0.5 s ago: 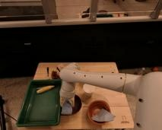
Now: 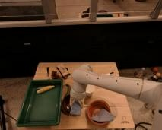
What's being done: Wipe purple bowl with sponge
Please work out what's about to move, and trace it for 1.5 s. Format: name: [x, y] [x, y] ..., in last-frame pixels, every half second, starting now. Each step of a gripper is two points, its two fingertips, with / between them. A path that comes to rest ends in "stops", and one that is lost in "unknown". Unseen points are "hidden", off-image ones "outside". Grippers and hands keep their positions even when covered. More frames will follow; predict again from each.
blue sponge cloth: [76, 109] [75, 103] [70, 101] [66, 102]
robot's right gripper: [74, 109]/[72, 108] [75, 101]/[74, 101] [68, 100]/[67, 100] [64, 104]/[63, 104]

